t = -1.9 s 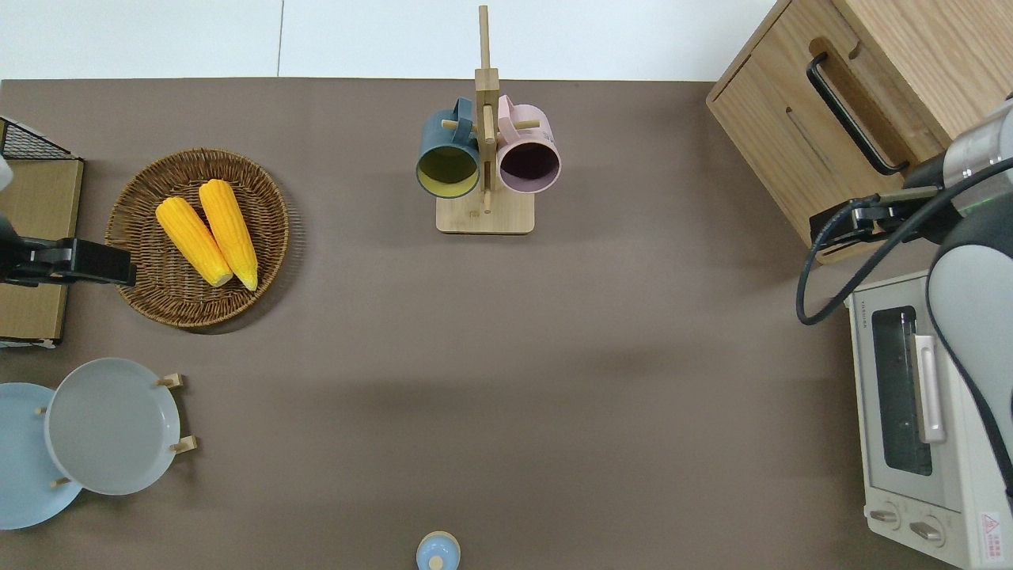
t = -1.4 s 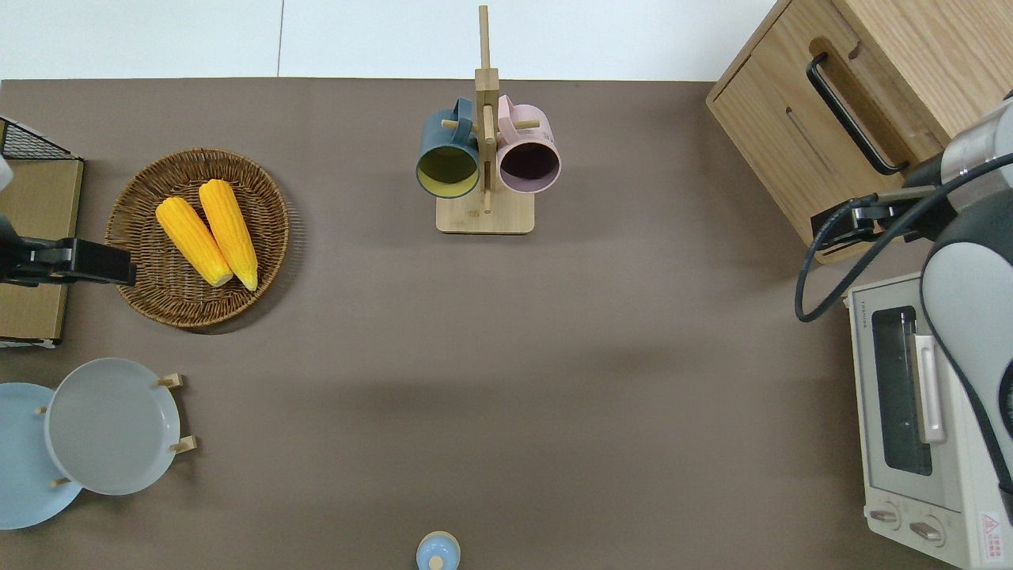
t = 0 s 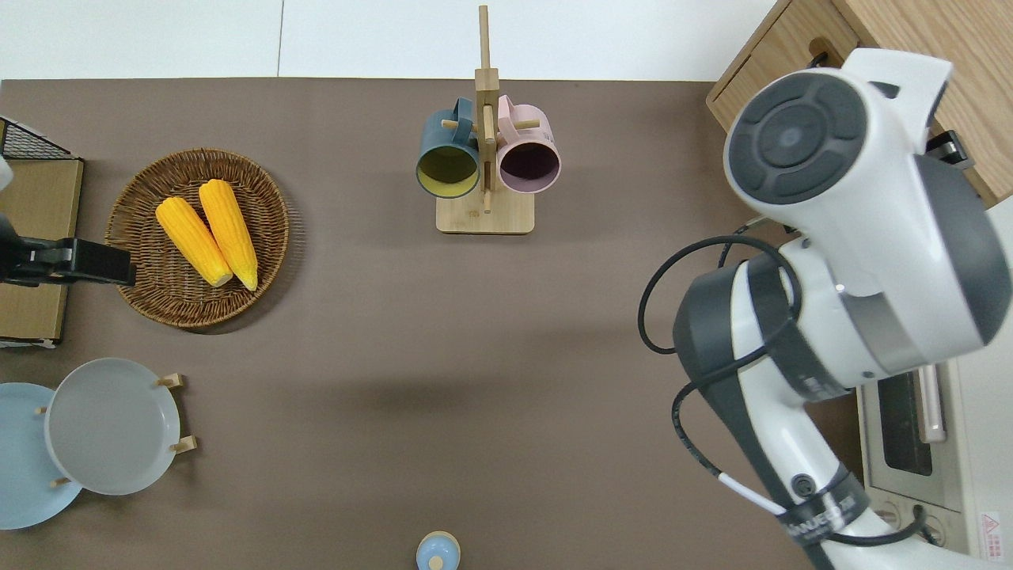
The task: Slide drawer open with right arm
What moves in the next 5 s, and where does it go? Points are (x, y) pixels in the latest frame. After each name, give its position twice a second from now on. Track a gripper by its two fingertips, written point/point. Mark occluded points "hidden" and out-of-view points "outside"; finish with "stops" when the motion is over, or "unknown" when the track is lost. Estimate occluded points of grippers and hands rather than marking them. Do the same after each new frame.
wooden drawer with black handle: (967, 59) (967, 59) (967, 59) (967, 59) (967, 59) (967, 59) (967, 59) (964, 60) (961, 62) (950, 69) (904, 94)
robot's right gripper: (930, 177)/(837, 215) (902, 131)/(824, 180) (888, 104)/(825, 153) (879, 105)/(821, 146) (880, 96)/(832, 134) (874, 93)/(830, 126) (869, 88)/(827, 119) (859, 95)/(848, 104) (857, 96)/(849, 102) (841, 104)/(832, 110) (791, 130)/(784, 137)

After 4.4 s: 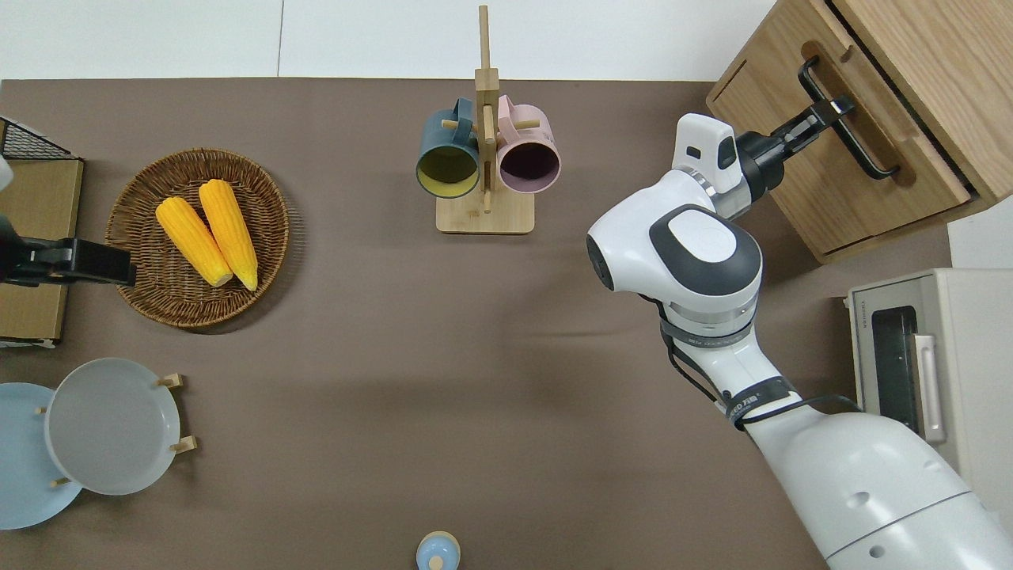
wooden drawer with black handle: (959, 63) (912, 90) (880, 107) (849, 123) (822, 137) (798, 152) (788, 157) stops
small green carton: hidden (874, 131) (847, 146) (818, 161) (792, 176) (769, 191) (760, 196) stops
robot's right gripper: (849, 100)/(840, 106) (800, 126)/(792, 132) (765, 143)/(759, 149) (734, 159)/(729, 164) (704, 176)/(698, 181) (676, 193)/(672, 199) (669, 197)/(665, 202) (668, 194)/(663, 203) (669, 179)/(646, 205) (664, 189)/(637, 211) (641, 212)/(611, 231)

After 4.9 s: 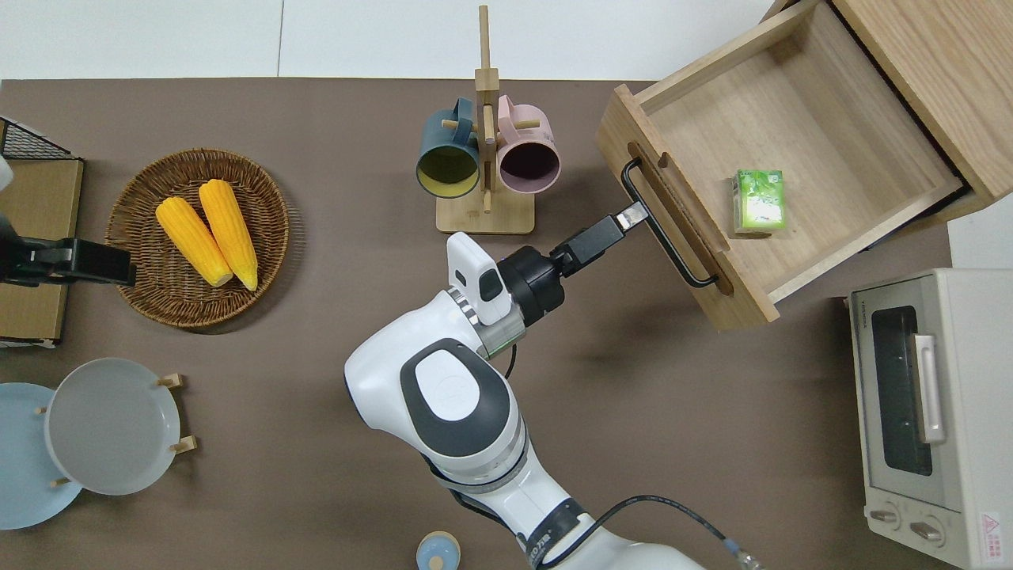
robot's right gripper: (643, 209)/(614, 228) (634, 225)/(593, 243) (645, 238)/(588, 255) (731, 250)/(646, 264) (801, 262)/(705, 267) (876, 256)/(783, 254) (924, 249)/(834, 253) (929, 261)/(843, 262) (910, 252)/(826, 254) (920, 253)/(837, 253) (894, 247)/(814, 247)

